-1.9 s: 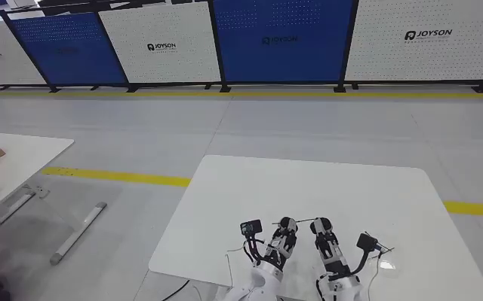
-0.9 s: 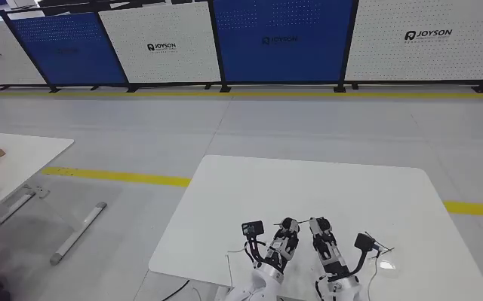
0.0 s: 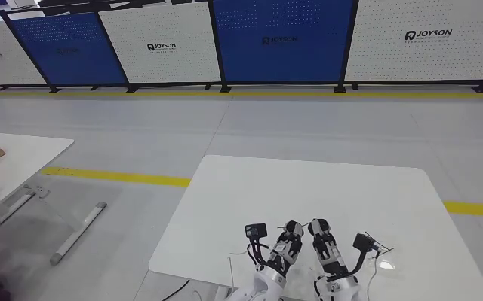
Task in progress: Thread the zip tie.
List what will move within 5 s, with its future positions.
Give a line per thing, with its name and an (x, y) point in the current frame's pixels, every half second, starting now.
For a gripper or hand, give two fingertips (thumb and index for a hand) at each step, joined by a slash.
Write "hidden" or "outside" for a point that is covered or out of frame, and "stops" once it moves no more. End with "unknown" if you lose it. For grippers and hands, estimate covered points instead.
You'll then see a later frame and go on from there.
black zip tie: (302, 225) (304, 223) (305, 222) (303, 223) (299, 215) (300, 214) (298, 214) (299, 215) (303, 217) (306, 220) (308, 221)
robot's left gripper: (300, 221)/(300, 221) (292, 220)/(306, 219) (286, 220)/(308, 219) (297, 218)/(297, 218) (293, 210)/(293, 210) (293, 207)/(293, 207) (292, 207)/(292, 207) (293, 209)/(294, 209) (298, 212)/(298, 212) (300, 214)/(300, 214) (302, 216)/(302, 216)
robot's right gripper: (313, 218)/(313, 218) (317, 219)/(317, 219) (319, 218)/(319, 218) (319, 218)/(319, 218) (318, 221)/(329, 224) (321, 225)/(341, 229) (305, 225)/(337, 228) (300, 226)/(334, 225) (300, 223)/(321, 222) (299, 223)/(313, 222) (302, 222)/(312, 221)

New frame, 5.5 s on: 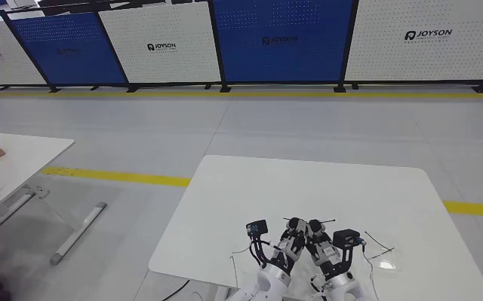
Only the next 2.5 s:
black zip tie: (309, 222) (309, 222) (309, 222) (303, 220) (297, 217) (290, 214)
robot's left gripper: (303, 218)/(304, 218) (304, 216)/(304, 216) (309, 217)/(309, 217) (310, 217)/(310, 217) (310, 221)/(310, 221) (295, 209)/(295, 209)
robot's right gripper: (302, 222)/(310, 220) (306, 222)/(306, 222) (305, 222)/(306, 222) (304, 223)/(305, 223) (305, 224)/(305, 224) (314, 221)/(325, 220)

